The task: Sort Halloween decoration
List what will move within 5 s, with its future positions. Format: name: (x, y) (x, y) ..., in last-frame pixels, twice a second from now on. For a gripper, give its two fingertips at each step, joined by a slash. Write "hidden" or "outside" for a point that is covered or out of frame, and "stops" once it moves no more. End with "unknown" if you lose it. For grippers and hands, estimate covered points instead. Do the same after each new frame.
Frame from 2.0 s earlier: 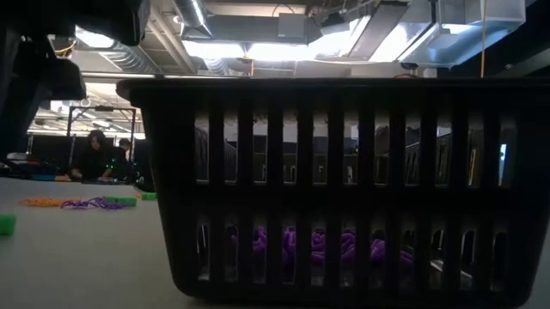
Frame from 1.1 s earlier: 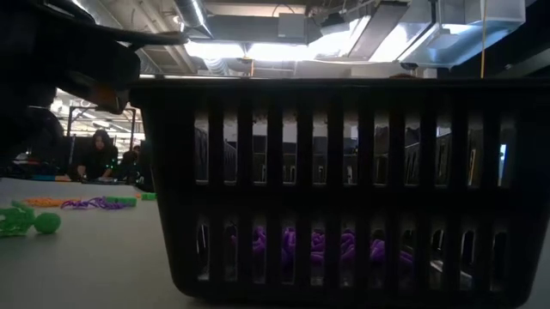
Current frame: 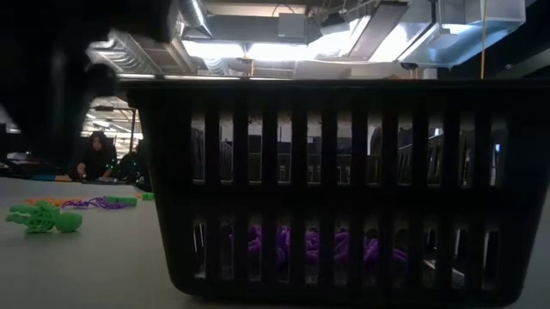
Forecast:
robot's left gripper: (71, 161)/(52, 151) (70, 199)/(45, 199) (41, 238)/(20, 243) (173, 120)/(172, 120) (256, 81)/(256, 81) (292, 124)/(292, 123) (279, 143)/(280, 144) (246, 104)/(243, 97) (132, 112)/(119, 98) outside outside
robot's right gripper: outside outside outside outside outside outside (364, 28)/(368, 29) (356, 33)/(357, 38) outside/(345, 10) outside/(339, 14) outside

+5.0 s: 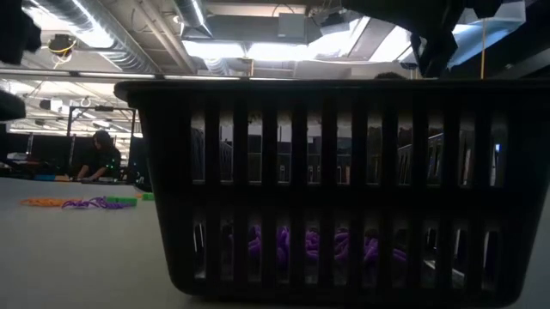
robot's left gripper: outside outside (81, 85)/(78, 84) (205, 28)/(204, 27) (256, 79)/(256, 78) (272, 116)/(272, 115) (268, 138)/(270, 136) (217, 117)/(217, 116) (158, 181)/(158, 181) (155, 189)/(155, 189) (155, 189)/(156, 190)
robot's right gripper: outside outside/(340, 3) outside outside outside (336, 31)/(335, 39) (334, 41)/(333, 49) (335, 48)/(335, 58) (331, 59)/(332, 67) stops

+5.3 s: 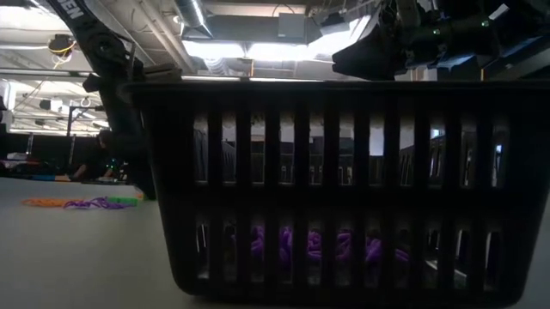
robot's left gripper: (149, 203)/(150, 205) (186, 162)/(186, 162) (248, 108)/(248, 108) (280, 133)/(281, 132) (234, 131)/(236, 130) (166, 182)/(168, 182) (143, 195)/(146, 196) (139, 197)/(139, 197) (176, 177)/(176, 177) (234, 118)/(234, 118) (206, 154)/(206, 154)
robot's right gripper: (331, 56)/(331, 65) (331, 56)/(331, 65) (331, 56)/(331, 65) (331, 58)/(331, 67) (332, 66)/(333, 74) (333, 71)/(334, 78) stops

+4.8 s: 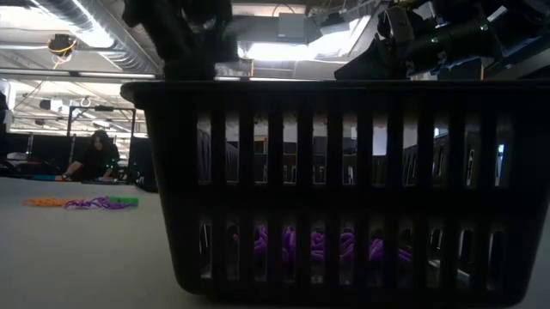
robot's left gripper: (225, 128)/(225, 128) (200, 167)/(201, 167) (196, 186)/(197, 187) (192, 197)/(194, 199) (198, 189)/(198, 189) (244, 97)/(244, 97) (281, 83)/(281, 82) (261, 108)/(261, 106) (183, 154)/(186, 157) (168, 200)/(172, 201) (181, 190)/(182, 191)

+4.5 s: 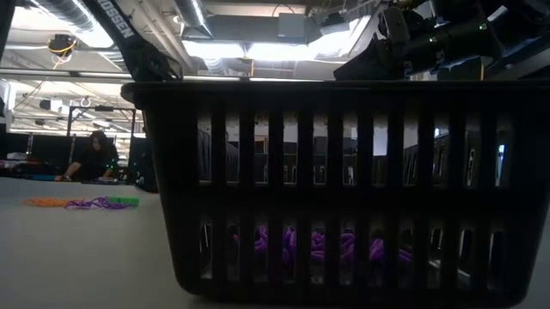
black slotted basket: (345, 191) (354, 192) (363, 192) stops
purple toy spider: hidden hidden hidden hidden (321, 88) hidden (322, 53) hidden hidden (332, 49) (328, 8)
robot's left gripper: (168, 200)/(172, 201) (181, 190)/(182, 191) (236, 76)/(236, 76) (277, 25)/(277, 24) (305, 107)/(299, 99) (308, 15)/outside (311, 71)/(285, 41) (299, 110)/(265, 106) (309, 108)/(290, 96) (323, 70)/(319, 25) (328, 20)/outside
robot's right gripper: (332, 72)/(335, 79) (333, 74)/(335, 81) (333, 75)/(336, 82) (333, 73)/(335, 81) (338, 69)/(340, 80) (349, 42)/(350, 56) (349, 47)/(352, 59) (340, 25)/(342, 36) (357, 24)/(351, 37) (368, 17)/(356, 37) outside

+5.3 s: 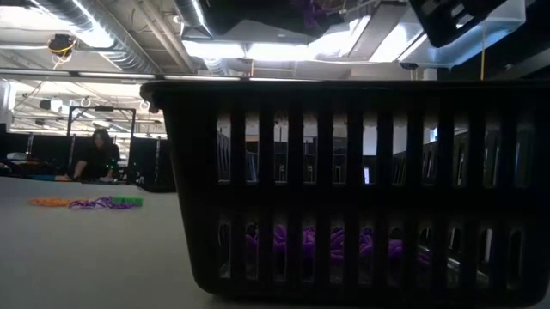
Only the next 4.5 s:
purple toy spider: (311, 9) (330, 4) (339, 1) hidden hidden hidden hidden hidden hidden hidden
robot's left gripper: (323, 27)/outside (339, 5)/outside outside outside outside (129, 101)/(103, 89) outside outside outside outside
robot's right gripper: outside outside outside/(348, 5) outside/(350, 14) (357, 2)/(355, 24) outside/(363, 6) outside/(353, 16) (340, 12)/(338, 30) stops

